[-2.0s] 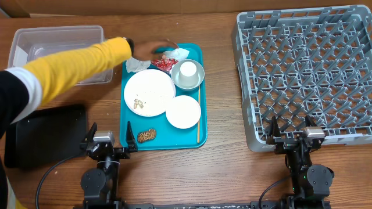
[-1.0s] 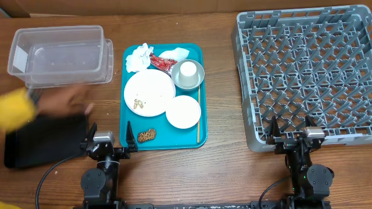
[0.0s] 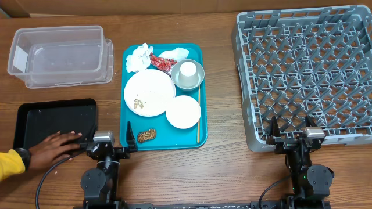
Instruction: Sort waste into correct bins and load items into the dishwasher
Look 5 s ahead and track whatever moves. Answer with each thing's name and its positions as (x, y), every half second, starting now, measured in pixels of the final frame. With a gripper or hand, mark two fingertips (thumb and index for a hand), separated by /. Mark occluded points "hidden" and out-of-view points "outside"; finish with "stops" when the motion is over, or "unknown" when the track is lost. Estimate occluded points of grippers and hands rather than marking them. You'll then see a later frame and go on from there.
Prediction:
human hand: (71, 157)/(80, 146) (87, 138)/(94, 129) (103, 119)/(108, 111) (95, 110)/(97, 100) (70, 106)/(70, 92) outside outside outside outside outside outside

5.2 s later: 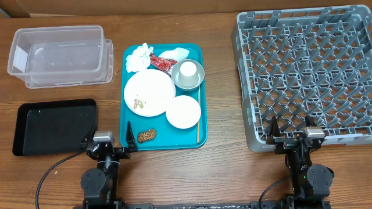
robot's left gripper: (97, 124)/(128, 122) (97, 124)/(128, 122) (107, 120)/(136, 122) (137, 120)/(157, 141) (132, 119)/(156, 129) (126, 129)/(147, 120) (133, 134)/(148, 113) (126, 149)/(137, 121) (135, 149)/(141, 121) (143, 151)/(147, 123) (144, 146)/(146, 121)

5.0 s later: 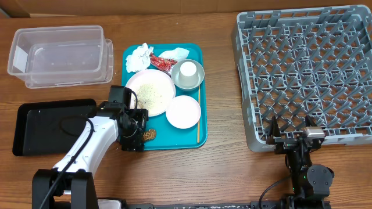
robot's left gripper: (144, 146)/(146, 121) (145, 145)/(147, 123) (143, 145)/(145, 125) (145, 145)/(147, 126) (144, 144)/(145, 126) (145, 144)/(146, 126) (145, 145)/(145, 127) (146, 144)/(146, 126) (152, 143)/(151, 126) (146, 149)/(146, 132) (144, 145)/(144, 135)

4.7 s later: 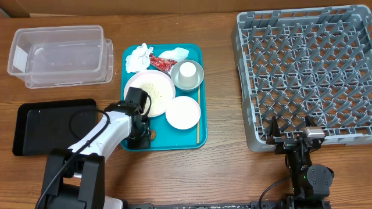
brown food piece: (146, 136) (146, 136) (146, 136) (127, 139) (92, 136) (65, 135) (70, 136) hidden hidden hidden (73, 137)
robot's left gripper: (145, 146)/(144, 134) (144, 145)/(144, 135) (144, 143)/(144, 136) (139, 141)/(140, 134) (99, 118)/(99, 109) (56, 134)/(51, 118) (70, 127)/(77, 98) (117, 98)/(138, 81) (146, 85)/(173, 78) (156, 81)/(157, 81) (167, 88)/(167, 88)

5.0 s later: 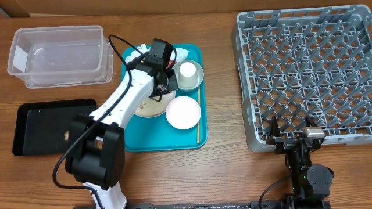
large white plate: (149, 93) (149, 93) (149, 93) (149, 93) (149, 93) (146, 95) (145, 98) (145, 93) (131, 92) (114, 92) (99, 94)
small white bowl: (183, 113) (183, 115) (184, 125) stops
white rice with food scraps: (147, 96) (147, 96) (147, 96) (147, 96) (147, 96) (145, 98) (143, 101) (143, 97) (130, 96) (113, 96) (97, 99)
robot's left gripper: (167, 88)/(167, 88) (174, 98)/(175, 98) (175, 108)/(175, 108) (168, 94)/(178, 92) (168, 99)/(178, 98) (168, 103)/(171, 103) (170, 101)/(170, 101) (169, 91)/(169, 91) (164, 92)/(164, 92) (152, 86)/(152, 86) (107, 86)/(108, 86)

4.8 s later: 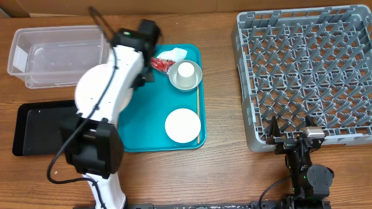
large white plate: (103, 92) (92, 97) (80, 102) (69, 107) (54, 107) (37, 111) (36, 110) (45, 106) (67, 99) (123, 92) (133, 95)
white rice with food scraps: (102, 96) (90, 104) (78, 112) (66, 121) (60, 126) (58, 129) stops
robot's left gripper: (127, 85)/(127, 85) (92, 87)/(92, 87) (76, 88)/(76, 88) (68, 86)/(68, 85) (44, 89)/(44, 89) (23, 97)/(23, 97) (23, 97)/(23, 96) (27, 99)/(27, 99) (61, 81)/(61, 80) (137, 82)/(137, 81) (163, 83)/(163, 83)

